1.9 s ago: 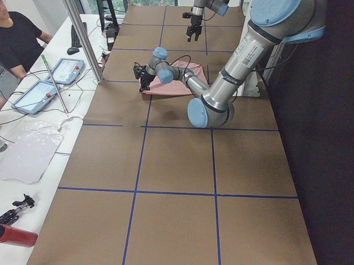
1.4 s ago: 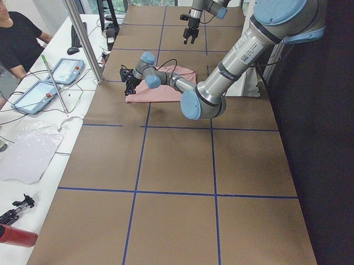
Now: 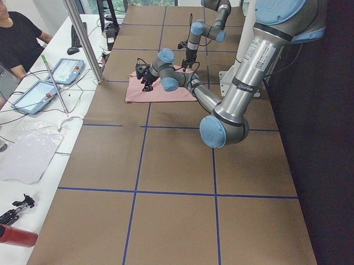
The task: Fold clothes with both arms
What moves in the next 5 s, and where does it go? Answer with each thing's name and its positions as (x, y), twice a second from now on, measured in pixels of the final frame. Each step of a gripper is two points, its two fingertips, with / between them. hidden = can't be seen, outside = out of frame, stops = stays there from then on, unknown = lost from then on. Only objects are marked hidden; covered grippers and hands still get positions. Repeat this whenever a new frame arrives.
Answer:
pink shirt: (163, 85) (163, 85) (163, 85) (163, 85) (163, 85) (163, 85) (164, 84) (165, 83) (166, 83) (169, 82) (172, 80)
robot's left gripper: (143, 91)/(142, 84) (144, 91)/(142, 84) (144, 91)/(142, 83) (144, 91)/(142, 83) (153, 89)/(151, 81) (188, 87)/(184, 81) (200, 96)/(196, 91) (202, 100)/(197, 95) (202, 101)/(198, 98) (201, 98)/(200, 98) (203, 90)/(203, 90)
robot's right gripper: (184, 72)/(190, 69) (187, 74)/(193, 70) (188, 75)/(193, 71) (190, 74)/(191, 73) (190, 72)/(190, 72) (193, 69)/(193, 69) (193, 69)/(194, 69) (193, 69)/(194, 69) (194, 68)/(194, 68) (194, 68)/(194, 68) (197, 65)/(197, 64)

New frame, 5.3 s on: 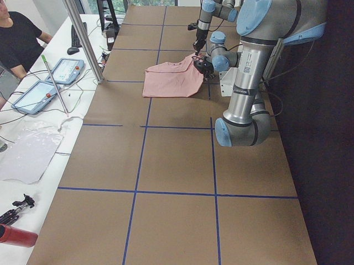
pink shirt: (174, 79) (166, 81) (162, 81) stops
robot's left gripper: (204, 81)/(204, 80) (178, 77)/(178, 76) (159, 81)/(158, 81) (151, 88)/(151, 88) (140, 95)/(140, 92) (138, 100)/(137, 96) (128, 121)/(130, 117) (116, 146)/(119, 141) (130, 169)/(135, 160) (153, 185)/(160, 166) (158, 180)/(164, 162)
robot's right gripper: (197, 56)/(197, 56) (171, 57)/(171, 57) (157, 62)/(157, 62) (152, 64)/(152, 64) (137, 64)/(142, 62) (136, 55)/(142, 51) (141, 36)/(144, 31) (150, 13)/(150, 8) (160, 5)/(161, 1) (164, 3)/outside (166, 5)/(166, 1)

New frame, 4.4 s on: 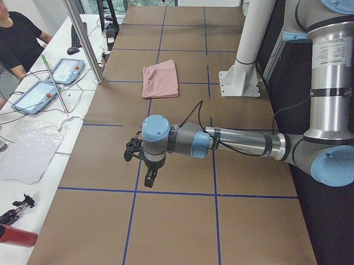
robot's left gripper: (151, 184)/(158, 165) (156, 182)/(162, 163) (164, 180)/(168, 161) (165, 182)/(169, 163) (165, 179)/(169, 160) (165, 178)/(169, 158) (165, 179)/(170, 160) (165, 180)/(170, 160) (165, 184)/(170, 165) stops
robot's right gripper: (163, 3)/outside (165, 5)/(165, 0) (168, 6)/(168, 2) stops

